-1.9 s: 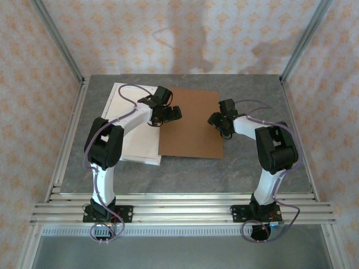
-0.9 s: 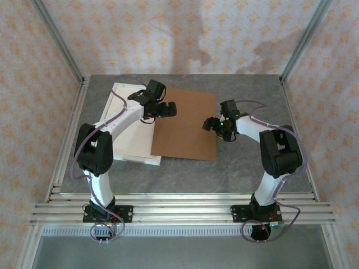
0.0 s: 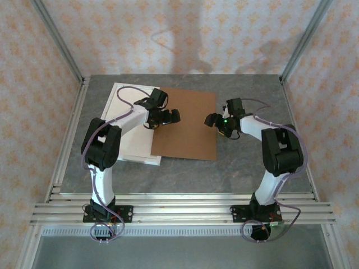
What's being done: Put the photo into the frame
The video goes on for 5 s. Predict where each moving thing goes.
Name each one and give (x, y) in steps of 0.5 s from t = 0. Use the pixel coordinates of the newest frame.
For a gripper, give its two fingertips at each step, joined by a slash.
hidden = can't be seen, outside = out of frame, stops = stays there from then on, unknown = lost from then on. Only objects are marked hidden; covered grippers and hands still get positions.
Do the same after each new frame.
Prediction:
brown backing board: (186, 122) (186, 122) (186, 121) (186, 117) (186, 113) (189, 108) (200, 100) (202, 99) (193, 101) (184, 104) (179, 106)
white picture frame: (135, 122) (135, 122) (135, 121) (135, 121) (135, 121) (135, 120) (135, 120) (144, 121) (161, 122) (177, 122) (177, 122)
robot's left gripper: (159, 123)/(176, 119) (159, 123)/(176, 119) (158, 123)/(175, 119) (158, 123)/(175, 118) (158, 122)/(174, 117) (127, 99)/(142, 89) (93, 106)/(106, 93) (101, 118)/(114, 105) (133, 118)/(145, 106) (137, 114)/(147, 101) (133, 120)/(144, 107)
robot's right gripper: (207, 124)/(218, 130) (205, 123)/(216, 131) (205, 123)/(216, 131) (205, 124)/(214, 130) (206, 122)/(207, 123) (207, 107)/(207, 108) (215, 100)/(215, 101) (230, 98)/(230, 99) (225, 101)/(225, 101) (204, 103)/(204, 104) (197, 106)/(197, 106)

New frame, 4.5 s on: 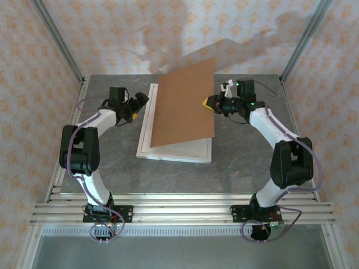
brown backing board: (184, 104) (179, 106) (178, 109) (177, 112) (177, 113) (176, 114) (176, 115) (178, 116) (181, 118) (183, 120) (185, 121)
white picture frame: (177, 122) (177, 122) (177, 122) (177, 122) (177, 122) (177, 122) (177, 121) (179, 121) (181, 121) (183, 122) (185, 123)
robot's left gripper: (137, 114)/(147, 100) (133, 120)/(144, 107) (134, 119)/(144, 106) (136, 122)/(147, 110) (141, 124)/(152, 112) (143, 127)/(155, 115) (143, 128)/(155, 116) (146, 129)/(159, 118) (147, 130)/(160, 119) (149, 130)/(162, 120) (154, 133)/(167, 122)
robot's right gripper: (204, 103)/(204, 104) (197, 106)/(197, 106) (197, 109)/(197, 109) (196, 112)/(196, 113) (196, 115)/(196, 115) (195, 116)/(195, 116) (196, 116)/(196, 116) (202, 119)/(204, 120) (204, 119)/(208, 121) (206, 124)/(213, 125) (207, 127)/(217, 127)

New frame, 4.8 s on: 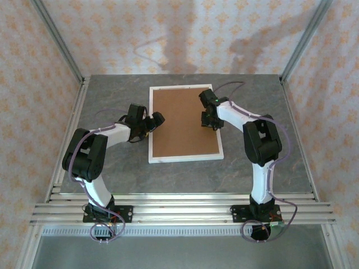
brown backing board: (184, 121) (186, 122) (188, 123) (188, 124) (187, 129) (187, 135) stops
white picture frame: (184, 122) (186, 123) (187, 124) (188, 125) (187, 130) (187, 136) stops
robot's left gripper: (150, 131)/(163, 120) (153, 130)/(166, 120) (145, 120)/(161, 116) (152, 129)/(160, 127) (152, 135)/(158, 134) (146, 119)/(159, 115) (149, 114)/(160, 111) (152, 112)/(160, 110) (155, 112)/(159, 111) stops
robot's right gripper: (206, 125)/(214, 125) (208, 126)/(219, 126) (218, 121)/(228, 124) (218, 126)/(221, 127) (219, 138)/(222, 139) (218, 117)/(225, 119) (219, 109)/(224, 111) (219, 110)/(224, 111) (218, 111)/(223, 113) (214, 112)/(222, 115) (213, 111)/(222, 114)

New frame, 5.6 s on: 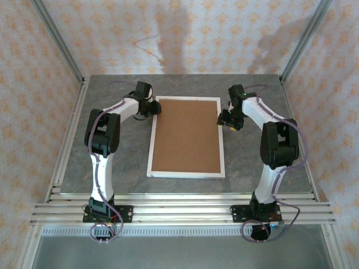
robot's right gripper: (221, 125)/(230, 128) (221, 132)/(230, 135) (221, 133)/(231, 135) (218, 134)/(228, 137) (214, 135)/(223, 138) (216, 132)/(227, 135) (223, 156)/(233, 159) (219, 162)/(229, 165) stops

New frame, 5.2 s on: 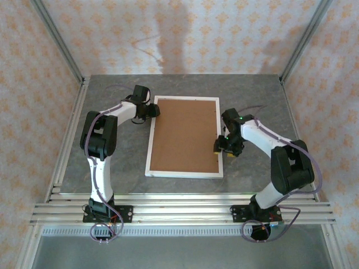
robot's left gripper: (151, 115)/(158, 113) (141, 110)/(153, 107) (132, 112)/(144, 108) (136, 114)/(147, 110) (141, 115)/(152, 113) (144, 116)/(154, 114) (145, 117)/(156, 115) (148, 119)/(158, 117) (149, 119)/(161, 118) (135, 125)/(148, 122) (139, 130)/(151, 126)
robot's right gripper: (217, 153)/(228, 155) (217, 130)/(225, 132) (216, 125)/(222, 127) (217, 126)/(219, 126) stops

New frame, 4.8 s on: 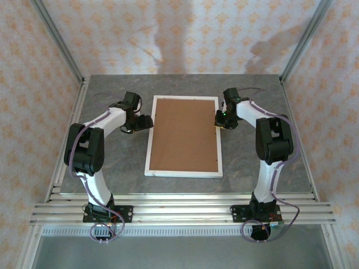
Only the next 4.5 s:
robot's left gripper: (137, 130)/(150, 126) (139, 130)/(151, 127) (142, 131)/(154, 128) (145, 132)/(157, 129) (147, 130)/(160, 128) (144, 131)/(157, 128) stops

